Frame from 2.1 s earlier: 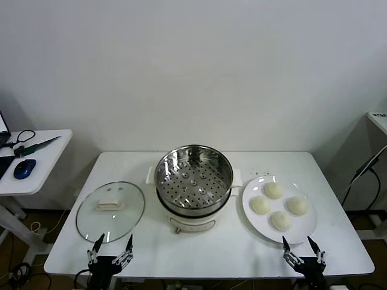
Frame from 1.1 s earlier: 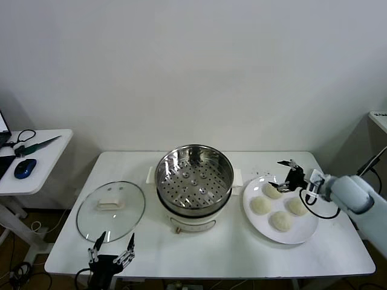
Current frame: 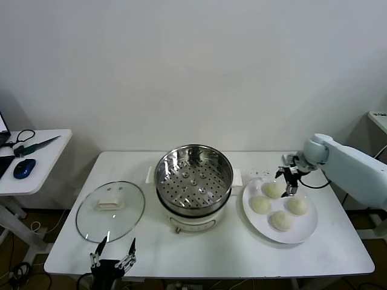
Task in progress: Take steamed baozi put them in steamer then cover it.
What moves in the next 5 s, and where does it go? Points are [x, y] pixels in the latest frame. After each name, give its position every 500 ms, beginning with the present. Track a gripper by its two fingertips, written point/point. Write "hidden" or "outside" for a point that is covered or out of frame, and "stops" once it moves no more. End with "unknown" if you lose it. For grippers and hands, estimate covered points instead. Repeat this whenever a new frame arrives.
white baozi: [273, 190] [272, 190] [270, 180] [247, 170] [209, 165] [198, 165] stops
robot's right gripper: [276, 180]/[281, 199] [272, 184]/[277, 199] [271, 177]/[275, 191] [230, 141]/[242, 155] [192, 161]/[209, 167] [190, 166]/[207, 169] [187, 164]/[207, 169] [213, 143]/[233, 156] [267, 167]/[277, 188] [268, 190]/[274, 211] [261, 194]/[265, 215]

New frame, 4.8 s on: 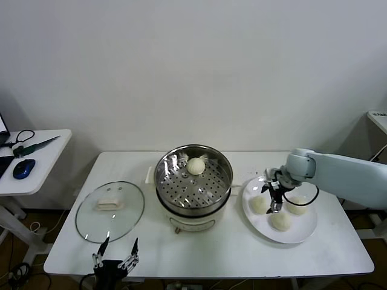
white baozi: [261, 205] [258, 204] [257, 191] [243, 157] [204, 166] [178, 173] [174, 179] stops
robot's right gripper: [263, 194]/[267, 215] [260, 197]/[262, 213] [259, 181]/[263, 197] [230, 141]/[235, 160] [186, 156]/[191, 175] [174, 167]/[178, 186] [176, 165]/[181, 186] [244, 160]/[252, 182] [282, 195]/[289, 217] [284, 209]/[289, 232] [281, 210]/[285, 230]

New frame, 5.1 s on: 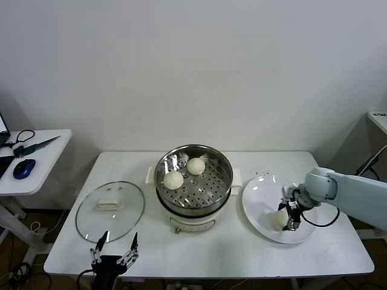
white baozi: [280, 220] [278, 210] [256, 158] [210, 172] [196, 192] [191, 198] stops
white baozi: hidden [298, 205] [298, 205] [298, 205] [298, 205] [298, 205] [298, 205] [298, 205] [298, 205] [297, 205] [292, 192]
robot's right gripper: [281, 211]/[285, 231] [277, 200]/[282, 218] [246, 148]/[258, 165] [199, 171]/[219, 179] [184, 193]/[204, 197] [181, 193]/[205, 197] [234, 155]/[253, 171] [293, 174]/[303, 196] [303, 191]/[309, 212] [296, 197]/[301, 215] [293, 188]/[298, 204]

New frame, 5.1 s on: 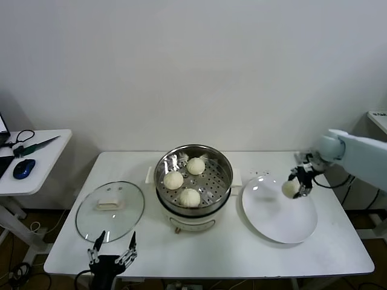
white baozi: [291, 189] [247, 160] [213, 168] [210, 180] [213, 182] stops
robot's left gripper: [105, 230]/[134, 230] [107, 228]/[136, 229] [104, 228]/[133, 229] [104, 228]/[133, 229] [103, 228]/[133, 228] [105, 227]/[134, 227] [108, 216]/[137, 218] [109, 209]/[136, 213] [99, 204]/[127, 209] [90, 200]/[109, 211] [102, 198]/[109, 211]
robot's right gripper: [289, 180]/[294, 196] [241, 147]/[247, 165] [207, 163]/[213, 180] [209, 173]/[216, 189] [211, 169]/[219, 189] [210, 143]/[213, 165] [251, 109]/[237, 127] [275, 122]/[254, 134] [315, 188]/[291, 192] [305, 224]/[281, 225] [300, 238]/[276, 239]

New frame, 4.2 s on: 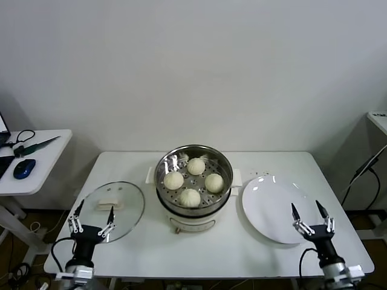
glass lid with white handle: [111, 212] [111, 212] [111, 212] [111, 212] [111, 212] [109, 210] [107, 190] [126, 173] [174, 171] [201, 172] [199, 175]
robot's left gripper: [85, 200]/[114, 206] [96, 201]/[109, 213] [103, 194]/[109, 206] [104, 187]/[107, 200] [106, 193]/[108, 200] [105, 195]/[105, 197] [97, 174]/[98, 175] [111, 147]/[112, 148] [163, 146]/[163, 148] [197, 151]/[198, 153] [196, 154]/[196, 156]
robot's right gripper: [315, 205]/[291, 208] [302, 231]/[278, 232] [300, 241]/[276, 242] [300, 244]/[276, 244] [298, 243]/[274, 244] [297, 243]/[273, 243] [297, 244]/[272, 244] [296, 242]/[271, 242] [297, 239]/[272, 240] [301, 240]/[276, 240] [302, 240]/[277, 240]

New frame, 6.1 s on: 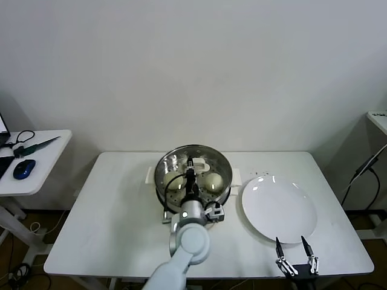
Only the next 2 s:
robot's left gripper: [189, 157]/[189, 158] [189, 157]/[191, 167] [173, 154]/[186, 172] [117, 169]/[144, 179] [101, 201]/[128, 204]

